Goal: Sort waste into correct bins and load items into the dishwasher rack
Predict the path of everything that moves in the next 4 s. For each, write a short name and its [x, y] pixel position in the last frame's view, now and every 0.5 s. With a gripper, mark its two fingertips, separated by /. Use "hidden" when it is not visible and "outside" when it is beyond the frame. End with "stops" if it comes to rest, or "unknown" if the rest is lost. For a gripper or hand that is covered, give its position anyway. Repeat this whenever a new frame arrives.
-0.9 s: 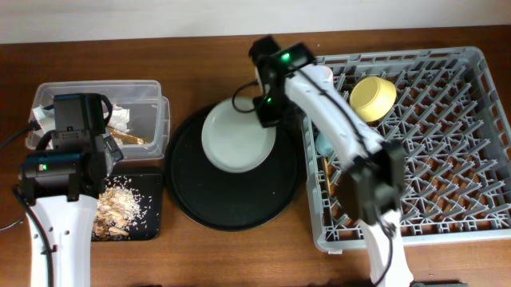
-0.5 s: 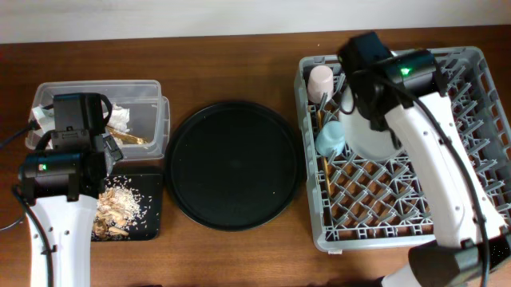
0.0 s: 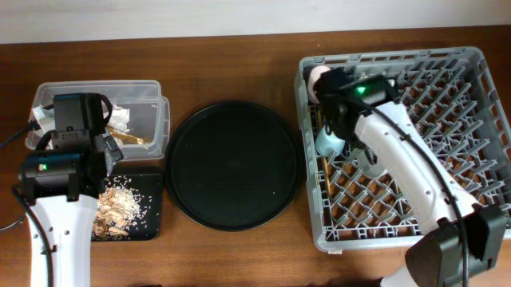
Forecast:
robot's left gripper: [46, 173]/[95, 149] [46, 173]/[95, 149] [46, 173]/[95, 149] [45, 172]/[95, 148] [45, 172]/[95, 148] [46, 173]/[95, 149] [89, 187]/[131, 170] [116, 189]/[158, 179] [125, 184]/[170, 182]
robot's right gripper: [398, 135]/[401, 135] [317, 95]/[359, 90] [311, 92]/[357, 83] [365, 167]/[407, 160] [351, 176]/[392, 170] stops

